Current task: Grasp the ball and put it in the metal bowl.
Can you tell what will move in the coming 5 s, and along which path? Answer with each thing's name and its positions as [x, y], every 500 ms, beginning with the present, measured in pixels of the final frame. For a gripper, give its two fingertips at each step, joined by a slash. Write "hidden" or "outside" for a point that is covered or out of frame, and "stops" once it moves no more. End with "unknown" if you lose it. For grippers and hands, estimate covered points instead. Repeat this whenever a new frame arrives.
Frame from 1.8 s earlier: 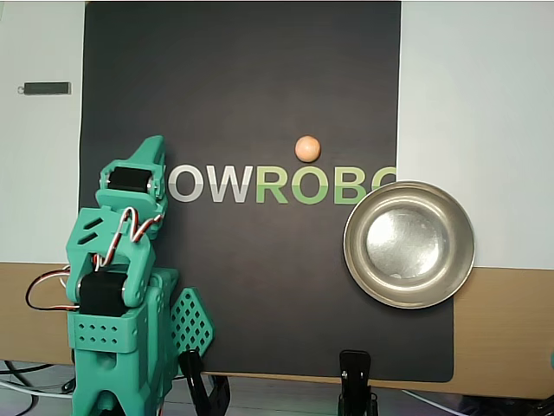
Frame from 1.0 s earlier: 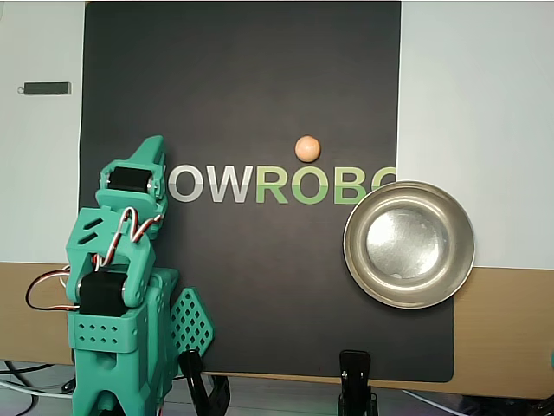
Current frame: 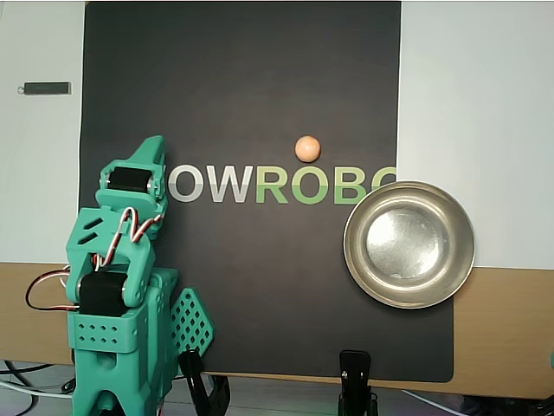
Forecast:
teal robot gripper: [158, 137]/[158, 144] [158, 137]/[158, 144] [158, 137]/[158, 144] [158, 137]/[158, 144] [163, 135]/[162, 142] [170, 130]/[168, 137] [181, 120]/[179, 127] [190, 124]/[189, 131] [192, 114]/[190, 121] [210, 110]/[208, 116] [241, 111]/[238, 117]

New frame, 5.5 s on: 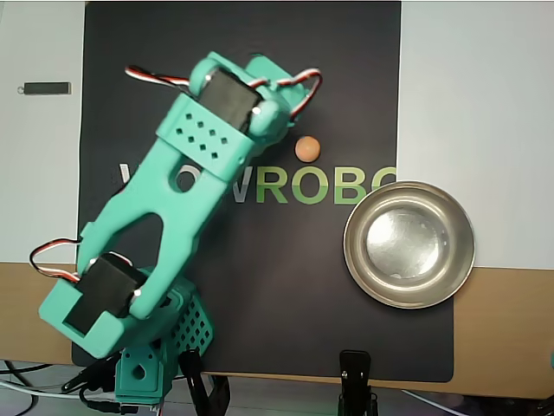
teal robot gripper: [280, 115]/[276, 121] [298, 128]/[294, 134] [305, 133]/[301, 138] [307, 136]/[303, 141] [310, 142]/[306, 147] [309, 140]/[304, 145] [307, 137]/[303, 143] [306, 135]/[302, 141] [305, 134]/[301, 139] [305, 134]/[300, 140] [307, 137]/[297, 147]

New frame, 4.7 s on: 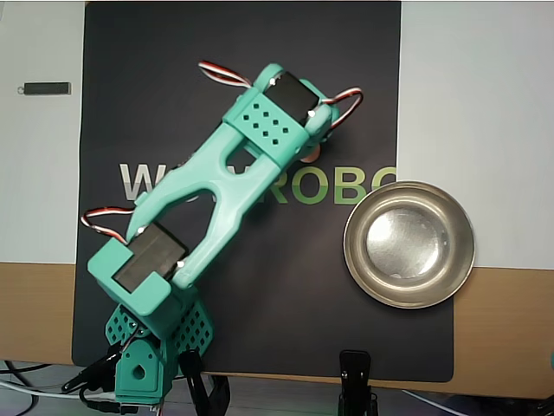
orange ball: [307, 149] [307, 149] [307, 149] [307, 149] [307, 149] [307, 149] [308, 149] [309, 150] [308, 152] [310, 160] [310, 160]
teal robot gripper: [305, 136]/[299, 142] [308, 137]/[295, 151] [308, 137]/[287, 160] [308, 137]/[286, 161] [308, 137]/[286, 161] [308, 137]/[286, 161] [309, 138]/[286, 162] [309, 138]/[287, 163] [309, 141]/[287, 166] [312, 148]/[288, 172] [312, 149]/[288, 172]

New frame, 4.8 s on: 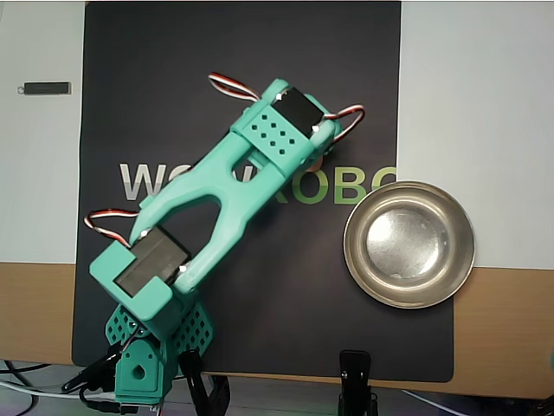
teal robot gripper: [312, 148]/[288, 172] [312, 149]/[288, 172] [313, 150]/[289, 173] [318, 158]/[293, 180] [316, 158]/[292, 180] [316, 158]/[292, 180] [314, 159]/[296, 175] [314, 159]/[297, 174] [314, 159]/[297, 174] [314, 159]/[297, 174] [318, 153]/[300, 168]

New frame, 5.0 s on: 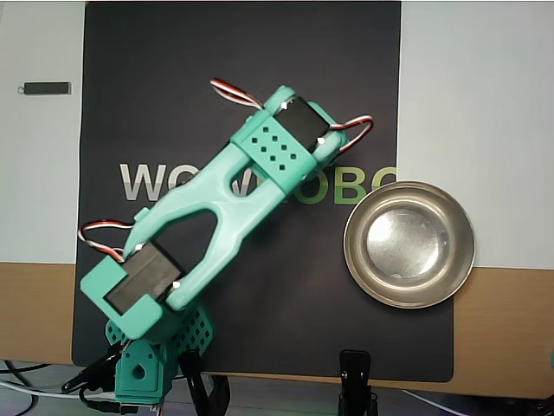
teal robot gripper: [318, 153]/[300, 168] [312, 152]/[293, 168] [312, 152]/[293, 168] [335, 169]/[315, 184] [365, 192]/[344, 205] [397, 214]/[374, 225] [406, 219]/[383, 230] [413, 223]/[390, 233] stops

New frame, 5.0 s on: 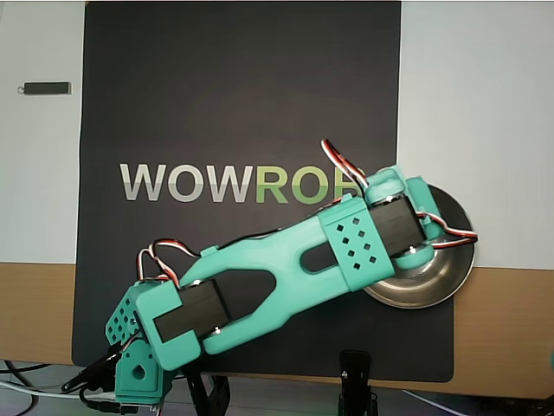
teal robot gripper: [414, 226]/[391, 237] [414, 226]/[390, 237] [414, 226]/[387, 238] [414, 226]/[383, 240] [414, 226]/[380, 241] [415, 225]/[382, 240] [408, 216]/[375, 232] [369, 174]/[337, 195] [283, 129]/[259, 159] [206, 101]/[193, 136] [162, 103]/[155, 140]

